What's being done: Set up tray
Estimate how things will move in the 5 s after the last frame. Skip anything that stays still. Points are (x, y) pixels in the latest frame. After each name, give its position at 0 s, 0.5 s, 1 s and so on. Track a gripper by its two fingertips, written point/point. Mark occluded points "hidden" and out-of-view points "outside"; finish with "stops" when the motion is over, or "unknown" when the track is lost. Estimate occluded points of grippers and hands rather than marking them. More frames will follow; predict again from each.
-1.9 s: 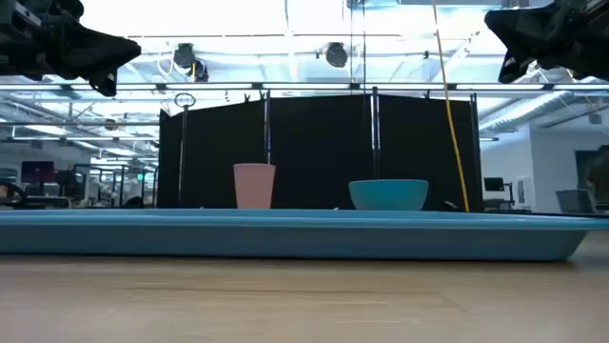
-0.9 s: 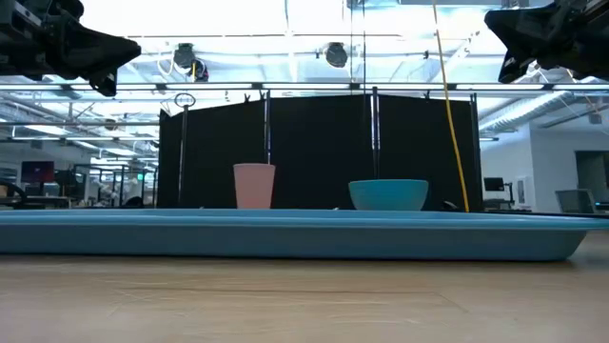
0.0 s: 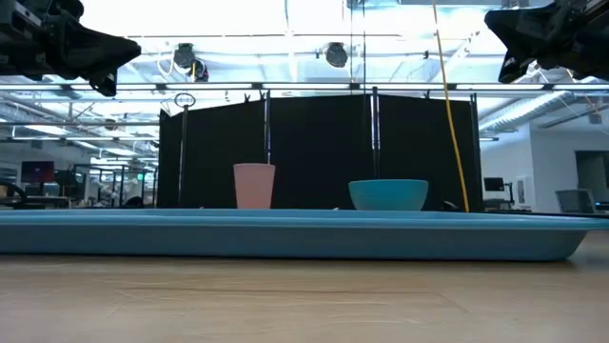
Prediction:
robot's left gripper: (139, 49)/(136, 45) (139, 49)/(136, 45) (139, 46)/(136, 42) (138, 34)/(135, 29) (138, 33)/(134, 28) (140, 25)/(136, 20) (142, 24)/(140, 21) (143, 25)/(140, 22) (143, 30)/(140, 26) (144, 41)/(142, 38) (144, 36)/(141, 32)
robot's right gripper: (478, 31)/(478, 31) (479, 30)/(479, 30) (475, 34)/(475, 34) (475, 34)/(475, 34) (466, 59)/(466, 59) (471, 20)/(471, 20) outside outside outside (402, 21)/(412, 57) (489, 48)/(515, 83)

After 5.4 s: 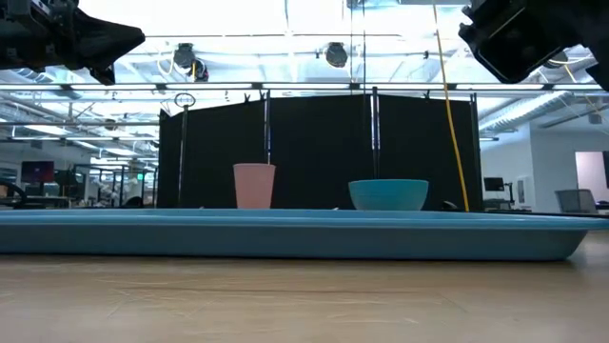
light blue tray: (293, 234) (293, 234) (293, 234) (293, 234) (290, 234) (278, 233) stops
teal plate: hidden hidden hidden hidden (604, 210) (594, 216) (600, 209) (577, 170) (546, 162) (487, 167) (413, 172)
robot's right gripper: outside outside outside outside outside outside outside outside (513, 114)/(513, 114) (435, 128)/(435, 128) (375, 135)/(375, 135)

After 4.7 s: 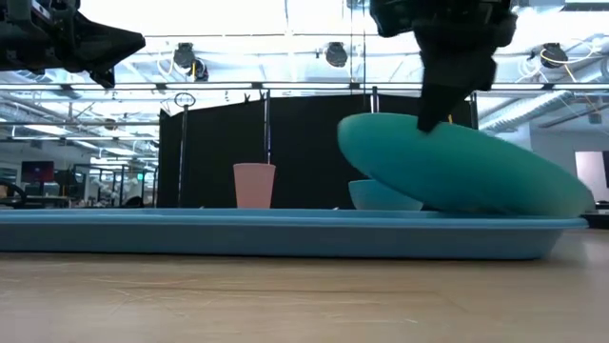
teal plate: (463, 169) (379, 174) (338, 212) (296, 198) (281, 192) (268, 189) (266, 199) (265, 208) stops
robot's left gripper: (144, 41)/(141, 38) (144, 42)/(142, 39) (145, 50)/(142, 46) (145, 54)/(142, 51) (145, 55)/(142, 52) (145, 56)/(142, 53) (145, 56)/(142, 53) (145, 56)/(142, 53) (145, 57)/(142, 54) (145, 60)/(142, 57) (145, 64)/(142, 61)
robot's right gripper: (413, 130)/(413, 130) (357, 137)/(357, 137) (312, 200)/(312, 200) (274, 182)/(274, 182) (245, 157)/(245, 157) (242, 153)/(242, 154) (241, 152)/(243, 155) (268, 113)/(271, 117) (342, 133)/(345, 134) (354, 153)/(364, 151) (363, 162)/(374, 162)

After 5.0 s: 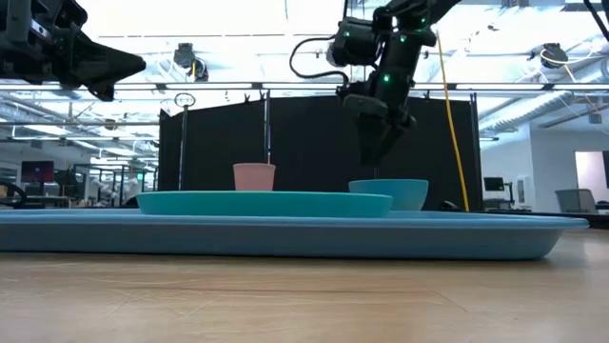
blue bowl: (388, 198) (387, 198) (386, 198) (398, 196) (374, 162) (332, 120) (289, 107) (264, 125) (263, 144) (272, 157) (268, 164)
robot's right gripper: (363, 162)/(374, 162) (373, 178)/(384, 179) (375, 187)/(384, 187) (381, 185)/(382, 185) (364, 146)/(364, 146) (314, 93)/(314, 93) (274, 48)/(274, 48) (247, 94)/(247, 94) (252, 135)/(252, 135) (258, 136)/(258, 136) (253, 151)/(253, 151)

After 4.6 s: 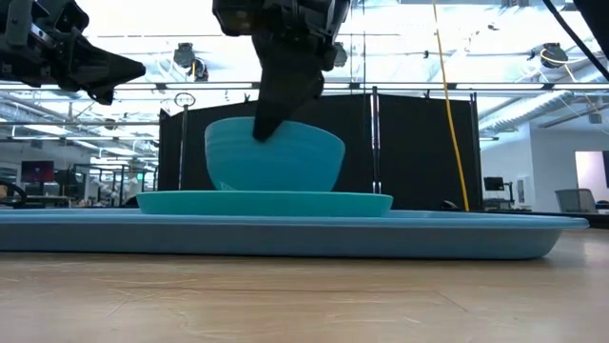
light blue tray: (278, 233) (278, 233) (278, 233) (278, 233) (278, 233) (278, 233) (278, 233) (277, 233) (274, 236) (270, 251) (266, 265)
teal plate: (265, 208) (263, 208) (262, 208) (262, 208) (262, 208) (262, 208) (262, 208) (260, 208) (255, 208) (233, 209) (211, 210)
blue bowl: (274, 160) (267, 165) (259, 170) (258, 171) (258, 171) (258, 171) (258, 171) (257, 171) (253, 169) (240, 158) (226, 147)
robot's right gripper: (258, 136)/(258, 136) (251, 149)/(251, 150) (232, 139)/(236, 143) (233, 113)/(240, 120) (274, 85)/(283, 89) (357, 139)/(366, 134) (427, 174)/(437, 166) (451, 188)/(466, 189) (462, 214)/(477, 221) (474, 222)/(484, 226) (487, 227)/(491, 228)

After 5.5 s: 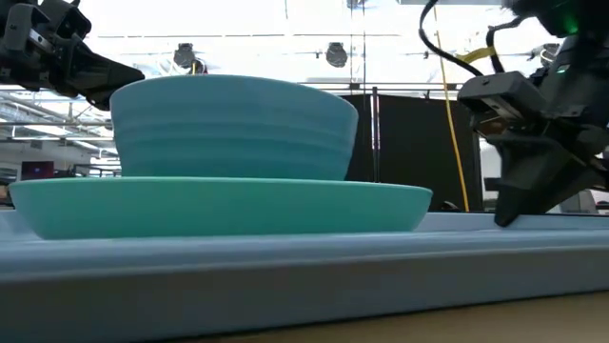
light blue tray: (274, 269) (297, 277) (303, 280) (300, 283) (297, 286) (297, 286) (297, 286) (297, 286) (299, 286) (306, 287) (310, 288)
teal plate: (220, 210) (245, 212) (252, 213) (240, 215) (226, 216) (226, 216) (226, 216) (226, 216) (228, 216) (237, 216) (242, 217)
blue bowl: (233, 142) (252, 135) (258, 131) (244, 127) (229, 123) (229, 123) (229, 123) (229, 123) (231, 123) (240, 123) (243, 122)
robot's right gripper: (512, 229)/(516, 231) (570, 232)/(575, 235) (562, 221)/(576, 229) (582, 200)/(593, 208) (555, 164)/(562, 172) (423, 167)/(425, 170) (393, 202)/(393, 204) (403, 232)/(405, 233) (423, 243)/(427, 243) (444, 249)/(445, 249) (445, 247)/(445, 247)

